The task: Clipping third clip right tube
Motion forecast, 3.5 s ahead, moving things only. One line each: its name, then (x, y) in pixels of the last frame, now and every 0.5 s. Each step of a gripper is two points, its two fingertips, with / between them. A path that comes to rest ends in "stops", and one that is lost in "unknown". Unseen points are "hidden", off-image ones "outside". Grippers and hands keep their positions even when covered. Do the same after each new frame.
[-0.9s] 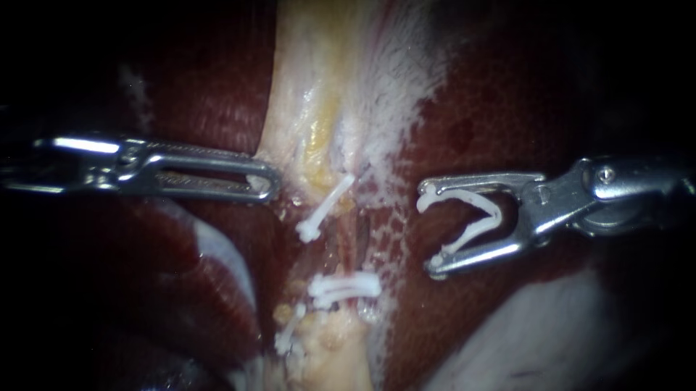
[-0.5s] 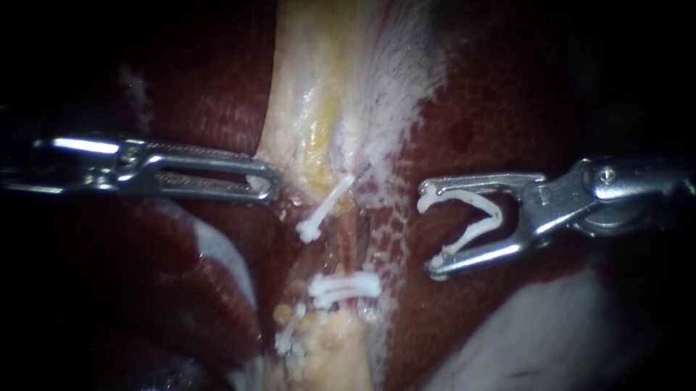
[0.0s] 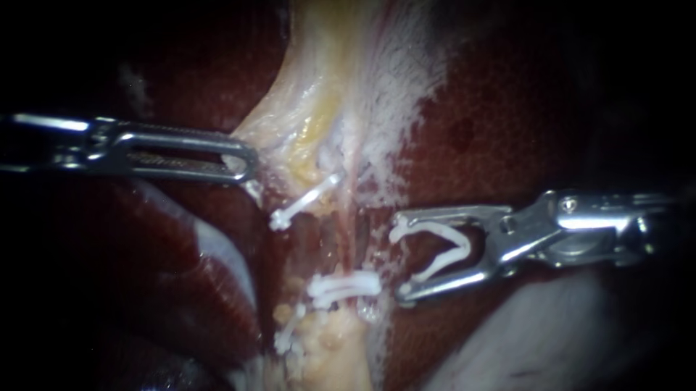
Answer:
white V-shaped surgical clip: (432, 253) (389, 272) (367, 270) (345, 268) (332, 267) (332, 265) (329, 264) (326, 266)
pale yellow gallbladder: (307, 109) (286, 111) stops
left gripper: (256, 159)/(256, 167) (212, 138)/(211, 144) (212, 145)/(211, 146) (211, 152)/(212, 148) stops
right gripper: (394, 217)/(399, 299) (356, 248)/(361, 314) (335, 249)/(336, 313) (314, 250)/(312, 311) (301, 251)/(297, 310) (299, 250)/(297, 307) (298, 254)/(293, 296) (297, 262)/(288, 283)

